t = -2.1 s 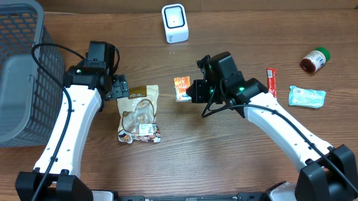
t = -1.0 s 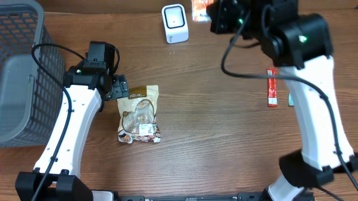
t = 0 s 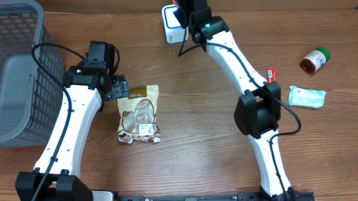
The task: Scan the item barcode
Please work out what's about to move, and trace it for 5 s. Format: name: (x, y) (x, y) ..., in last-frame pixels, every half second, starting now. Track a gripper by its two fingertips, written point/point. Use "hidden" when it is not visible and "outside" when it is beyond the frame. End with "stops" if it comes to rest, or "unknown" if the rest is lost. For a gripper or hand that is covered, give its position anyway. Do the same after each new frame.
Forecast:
small orange packet: (177, 2) hidden hidden hidden hidden hidden (271, 77) (273, 82) (275, 87) hidden (275, 87)
robot's right gripper: (186, 3)/(186, 3) (173, 12)/(173, 12) (180, 11)/(180, 11) (180, 14)/(180, 14) (192, 8)/(192, 8) (247, 44)/(247, 44) (278, 83)/(278, 83) (278, 89)/(280, 89) (252, 74)/(276, 84) (195, 84)/(212, 88) (176, 99)/(199, 101)

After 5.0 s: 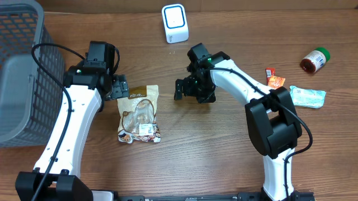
beige snack pouch with clear window: (139, 114) (139, 114) (139, 114) (139, 114) (139, 114) (158, 117) (171, 120) (174, 122) (174, 122) (177, 116) (183, 107)
robot's left gripper: (90, 97)/(119, 90) (85, 86)/(115, 83) (122, 98)/(125, 97) (122, 110)/(122, 109) (123, 115)/(123, 115) (139, 112)/(139, 112) (168, 100)/(173, 102) (145, 104)/(147, 104) (113, 96)/(114, 95) (113, 92)/(115, 91) (113, 94)/(117, 92)
robot's right gripper: (176, 99)/(199, 101) (176, 99)/(199, 101) (176, 99)/(199, 101) (176, 99)/(199, 101) (180, 101)/(203, 102) (222, 78)/(242, 86) (226, 81)/(247, 89) (204, 95)/(215, 96) (178, 126)/(180, 126) (162, 149)/(166, 149) (159, 127)/(164, 127)

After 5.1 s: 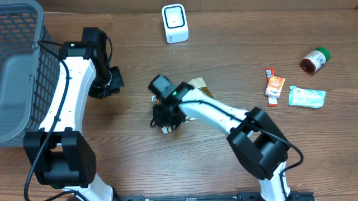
robot's left gripper: (114, 94)/(117, 93) (132, 97)/(136, 95) (151, 108)/(156, 107) (155, 106)/(159, 105) (157, 114)/(161, 113) (157, 115)/(162, 114) (157, 115)/(162, 114) (157, 115)/(161, 114) (156, 115)/(162, 114) (156, 115)/(162, 114) (155, 114)/(158, 114)
robot's right gripper: (159, 123)/(165, 123) (191, 81)/(207, 85) (197, 86)/(214, 87) (196, 87)/(212, 88) (197, 96)/(212, 98) (192, 99)/(210, 101) (189, 98)/(206, 101) (183, 104)/(192, 106) (180, 103)/(189, 106) (183, 102)/(189, 104) (185, 103)/(188, 104)

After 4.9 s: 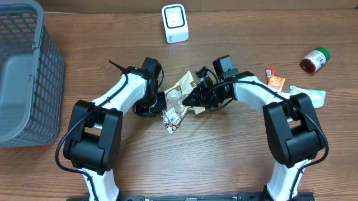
beige snack pouch with clear window: (182, 101) (178, 92) (177, 93) (168, 37) hidden hidden hidden hidden (157, 0) (156, 0) (183, 0)
robot's left gripper: (157, 116)/(160, 115) (110, 87)/(120, 83) (78, 87)/(107, 80) stops
robot's right gripper: (185, 104)/(187, 105) (185, 97)/(188, 97) (184, 98)/(186, 98) (176, 58)/(179, 57) outside outside outside (173, 4)/(176, 1) (172, 15)/(174, 12) (171, 17)/(173, 14) outside

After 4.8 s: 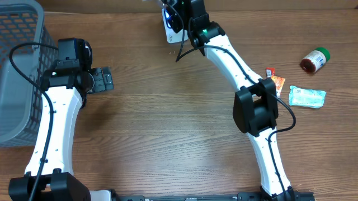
small orange packet: (275, 87) (275, 87) hidden hidden hidden hidden (283, 82) stops
beige snack pouch with clear window: (156, 0) (225, 0) (244, 38) (262, 75) (268, 97) (257, 97) (251, 97) stops
robot's right gripper: (171, 8)/(174, 5) (233, 0)/outside (251, 73)/(255, 74) (266, 97)/(270, 97) (287, 90)/(291, 90) (263, 93)/(285, 91) (259, 90)/(286, 88) (258, 70)/(284, 69) (257, 63)/(283, 62) (280, 32)/(316, 33) (311, 30)/outside

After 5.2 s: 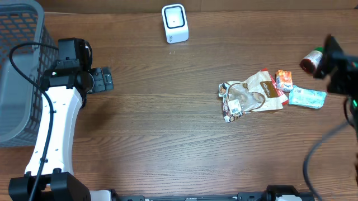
robot's left gripper: (77, 87)/(107, 81) (77, 87)/(107, 81) (77, 87)/(107, 81) (77, 87)/(107, 81) (77, 87)/(107, 81) (77, 87)/(107, 81) (77, 87)/(107, 81) (77, 87)/(107, 81) (77, 87)/(107, 81) (77, 87)/(106, 80) (50, 84)/(87, 74)
robot's right gripper: (328, 40)/outside (318, 95)/outside (321, 128)/outside (291, 115)/(338, 107) (257, 112)/(291, 101) (245, 114)/(272, 107) (241, 118)/(269, 110) stops

